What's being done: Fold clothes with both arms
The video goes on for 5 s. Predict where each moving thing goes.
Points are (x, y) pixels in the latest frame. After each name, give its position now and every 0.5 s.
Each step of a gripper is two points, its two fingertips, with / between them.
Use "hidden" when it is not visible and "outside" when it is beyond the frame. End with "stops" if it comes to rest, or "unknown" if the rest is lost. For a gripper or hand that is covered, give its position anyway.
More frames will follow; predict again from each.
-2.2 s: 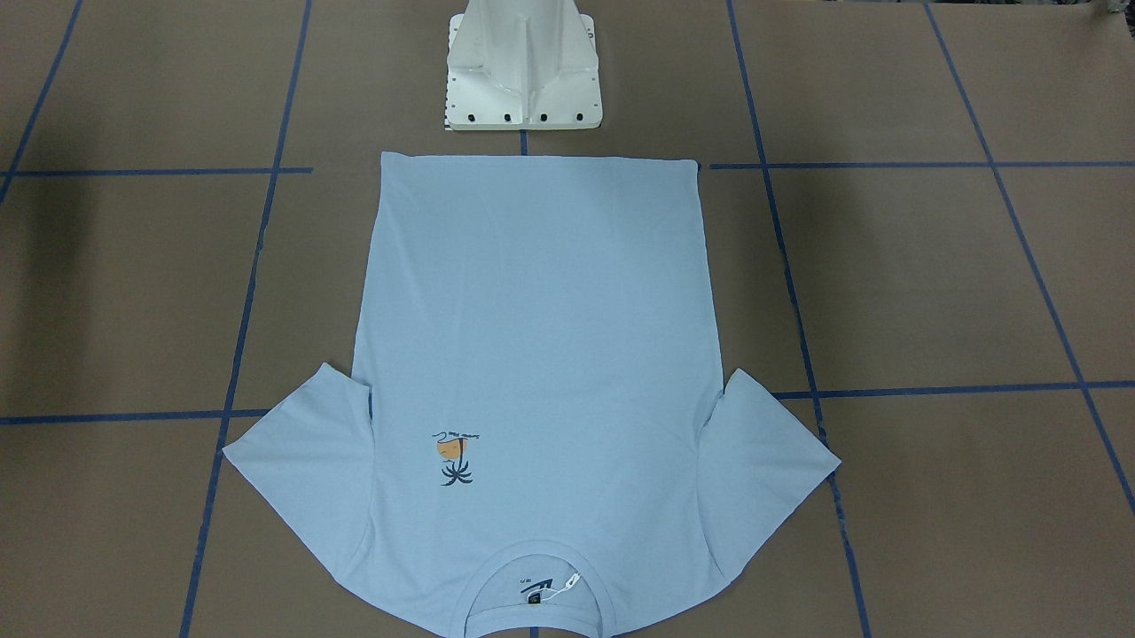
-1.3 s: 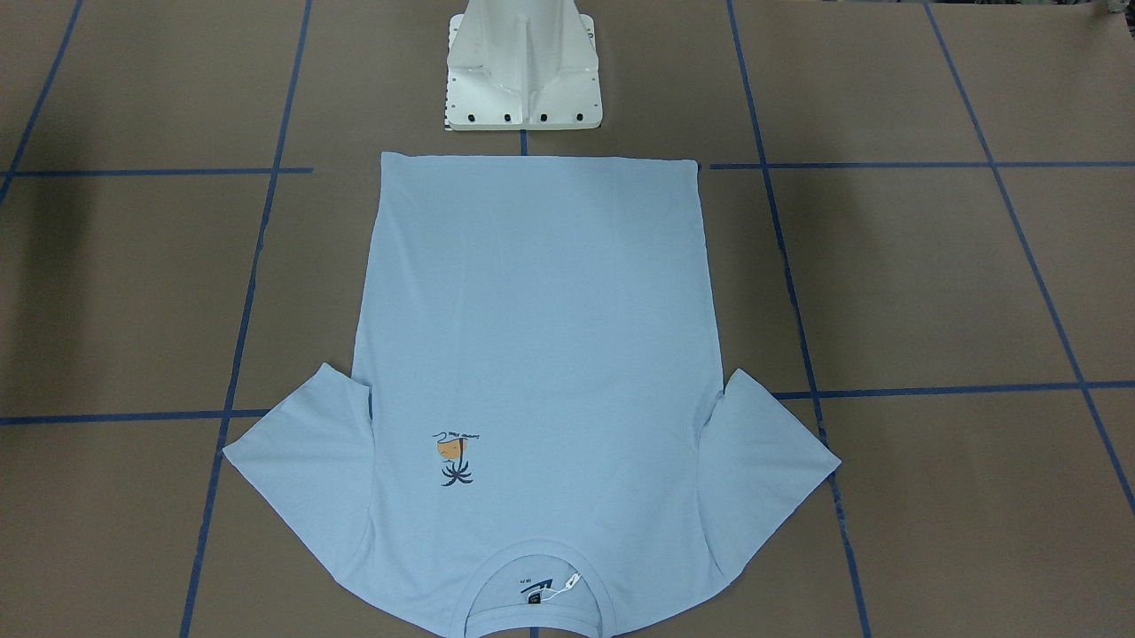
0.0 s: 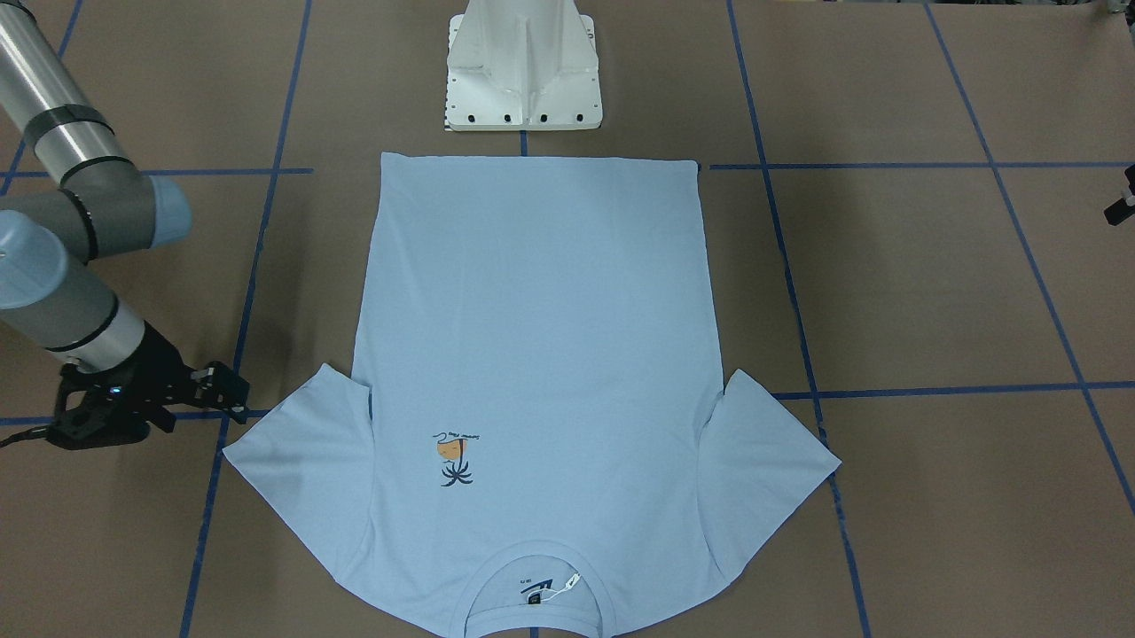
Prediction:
robot's left gripper: outside/(1108, 220) outside/(1106, 217) outside/(1105, 216) outside/(1105, 216) outside/(1105, 216) outside/(1100, 216) (1096, 271)/(1036, 245) (993, 370)/(937, 350) (906, 456)/(849, 449) (870, 467)/(823, 462) (852, 465)/(813, 461)
robot's right gripper: (243, 419)/(176, 427) (277, 443)/(215, 444) (264, 453)/(223, 452) (246, 458)/(240, 458) (338, 459)/(337, 459) (443, 471)/(442, 471) (500, 456)/(466, 454) (485, 349)/(419, 355) (441, 323)/(377, 330) (421, 319)/(358, 326) (416, 320)/(353, 326)

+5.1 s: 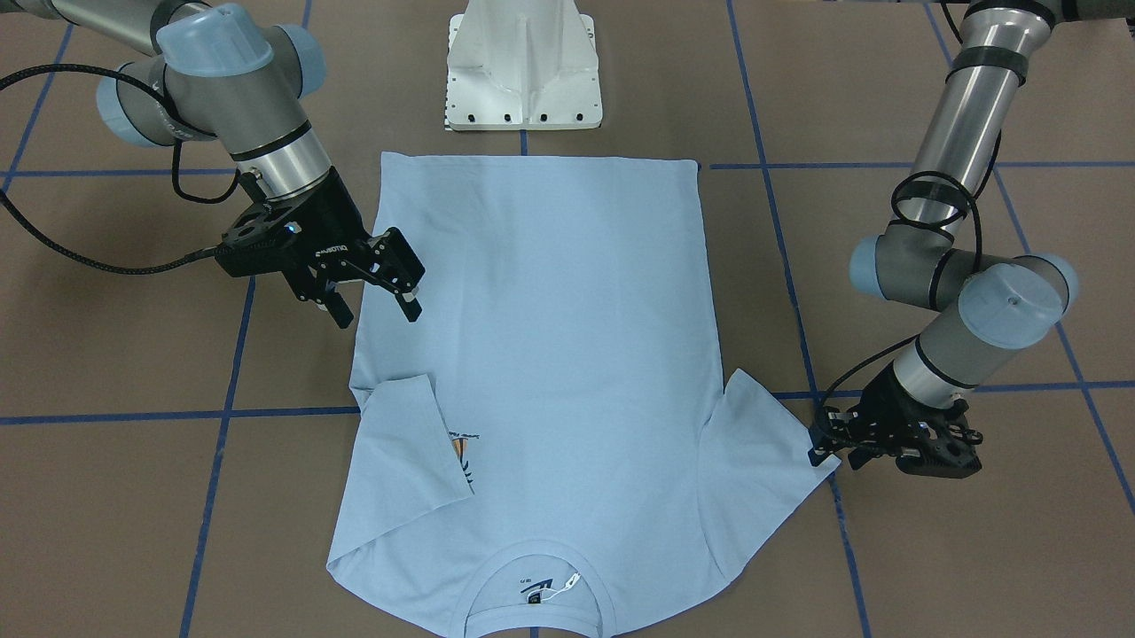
robot's left gripper: (851, 465)/(813, 461) (841, 467)/(807, 464) (809, 471)/(805, 471) (734, 463)/(733, 463) (669, 474)/(668, 475) (645, 453)/(623, 455) (667, 366)/(618, 364) (681, 316)/(634, 307) (684, 307)/(638, 297) stops
robot's right gripper: (416, 320)/(352, 326) (414, 321)/(351, 327) (414, 324)/(352, 329) (413, 326)/(350, 332) (411, 328)/(349, 333) (413, 327)/(350, 331) (428, 283)/(369, 279) (455, 207)/(408, 195) (433, 177)/(393, 160) (414, 169)/(380, 151) (408, 167)/(384, 155)

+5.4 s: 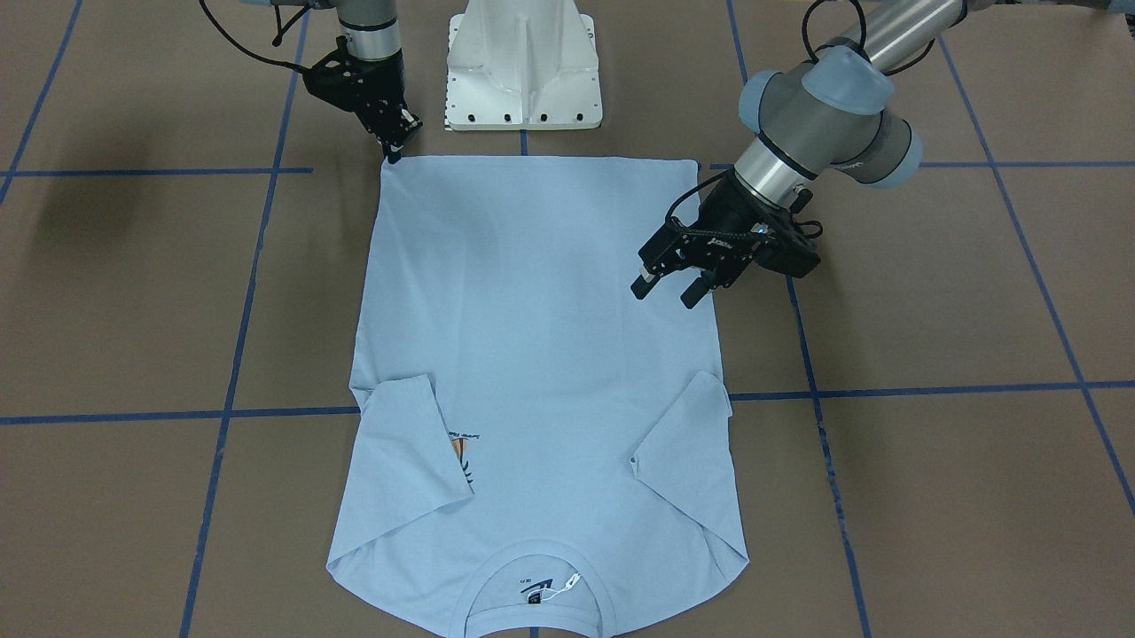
robot's left gripper: (682, 307)/(636, 297) (672, 288)/(628, 280) (689, 210)/(649, 206) (696, 173)/(657, 178) (699, 163)/(664, 172) (699, 164)/(668, 172) (687, 169)/(679, 171) (677, 164)/(677, 164) (664, 139)/(663, 140) (656, 117)/(655, 117) (656, 124)/(656, 124)
robot's right gripper: (396, 164)/(393, 163) (395, 162)/(394, 162) (392, 146)/(391, 145) (393, 143)/(392, 142) (394, 142)/(394, 142) (396, 142)/(395, 141) (396, 142)/(395, 141) (394, 142)/(393, 141) (382, 133)/(381, 133) (369, 116)/(368, 115) (361, 139)/(360, 139)

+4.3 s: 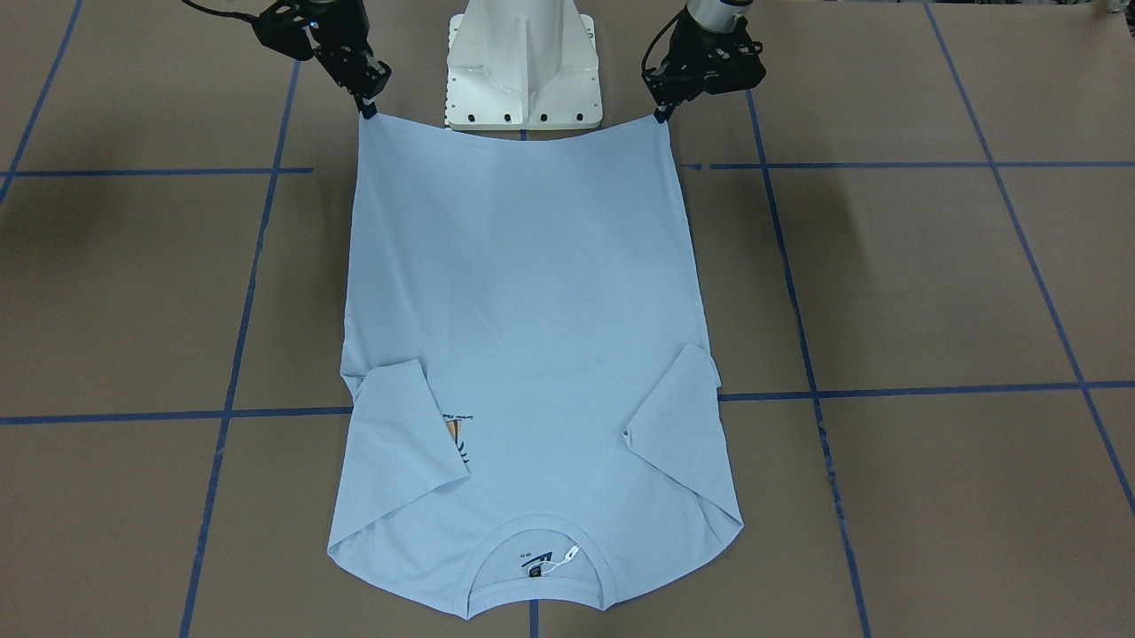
light blue T-shirt: (528, 374) (529, 391) (530, 408) (530, 421) (530, 433) (530, 444) stops
robot's left gripper: (658, 124)/(658, 124) (653, 113)/(652, 113) (673, 176)/(673, 176) (697, 279)/(696, 279) (720, 393)/(719, 393) (731, 446)/(730, 446) (736, 469)/(736, 469) (746, 473)/(742, 474) (761, 473)/(736, 478) (736, 456)/(700, 459) (728, 450)/(692, 452)
robot's right gripper: (371, 119)/(371, 119) (362, 127)/(361, 127) (364, 192)/(363, 192) (335, 315)/(334, 315) (321, 421)/(320, 420) (330, 485)/(329, 484) (331, 509)/(330, 509) (334, 512)/(333, 512) (351, 519)/(330, 505) (380, 438)/(347, 418) (354, 365)/(323, 343)

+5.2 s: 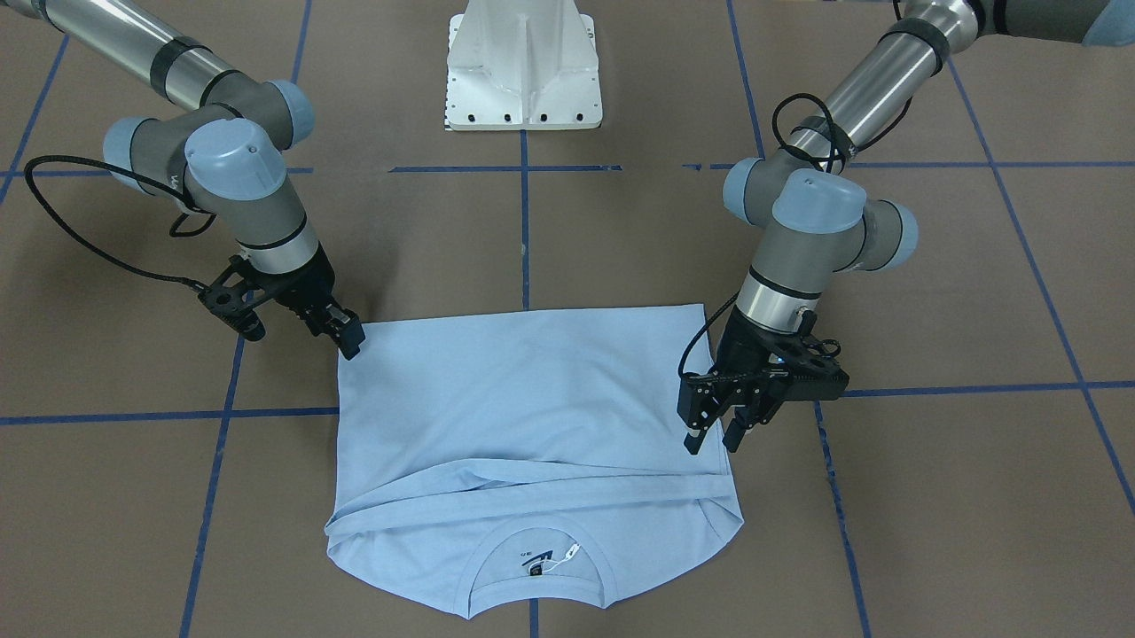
light blue T-shirt: (530, 448) (530, 448) (530, 448) (524, 440) (465, 364) (435, 312) (420, 271) (419, 268) (419, 268) (419, 268) (439, 276)
robot's left gripper: (727, 450)/(691, 451) (727, 450)/(691, 452) (727, 451)/(691, 452) (711, 437)/(675, 437) (673, 389)/(638, 387) (636, 302)/(597, 296) (625, 259)/(587, 255) (631, 241)/(598, 247) (632, 235)/(602, 249) (627, 236)/(600, 249) (622, 236)/(601, 245)
robot's right gripper: (353, 357)/(322, 336) (363, 349)/(334, 329) (352, 340)/(348, 337) (345, 313)/(344, 313) (323, 201)/(323, 201) (354, 101)/(353, 101) (366, 92)/(340, 84) (393, 155)/(349, 142) (376, 242)/(333, 226) (368, 262)/(324, 246) (367, 265)/(323, 248)

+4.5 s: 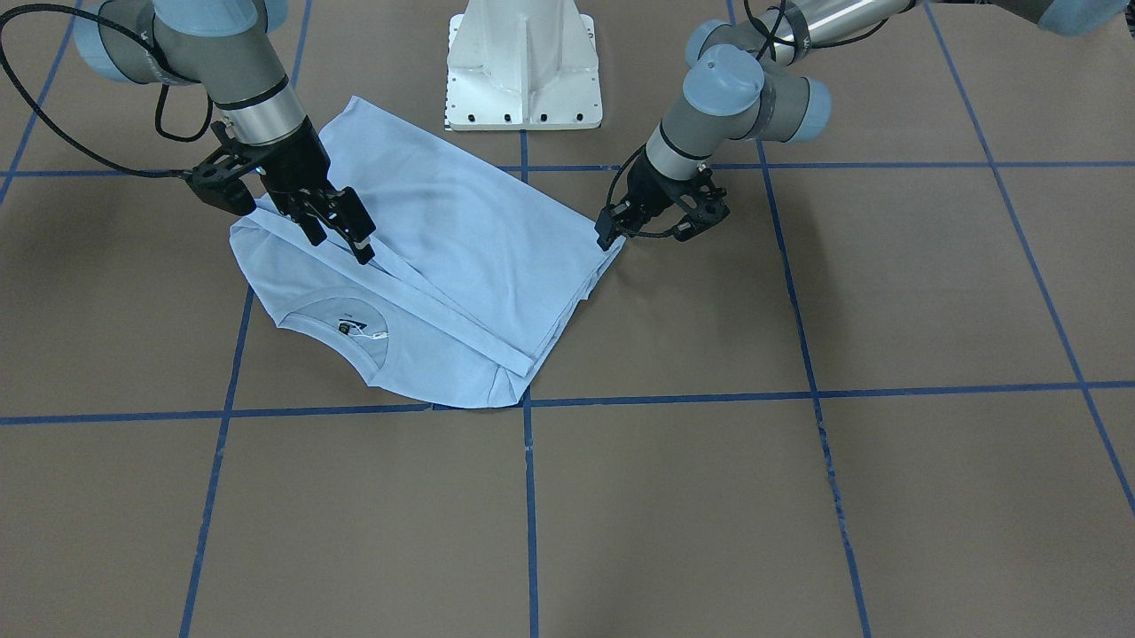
light blue T-shirt: (419, 268) (438, 276) (458, 285) (477, 297) (498, 343) (516, 385) (516, 385) (516, 385) (516, 385) (516, 384) (508, 375)
robot's left gripper: (627, 236)/(600, 249) (622, 236)/(601, 245) (623, 252)/(622, 253) (664, 326)/(663, 326) (654, 470)/(653, 471) (645, 511)/(624, 517) (649, 418)/(612, 420) (649, 405)/(614, 408) (647, 403)/(612, 406) (643, 399)/(607, 402) (632, 390)/(596, 394)
robot's right gripper: (368, 262)/(324, 245) (367, 265)/(323, 248) (370, 267)/(325, 250) (391, 280)/(347, 263) (418, 285)/(372, 269) (431, 274)/(383, 260) (468, 227)/(414, 231) (473, 211)/(438, 220) (453, 223)/(452, 223) (429, 222)/(428, 222) (411, 203)/(400, 205)

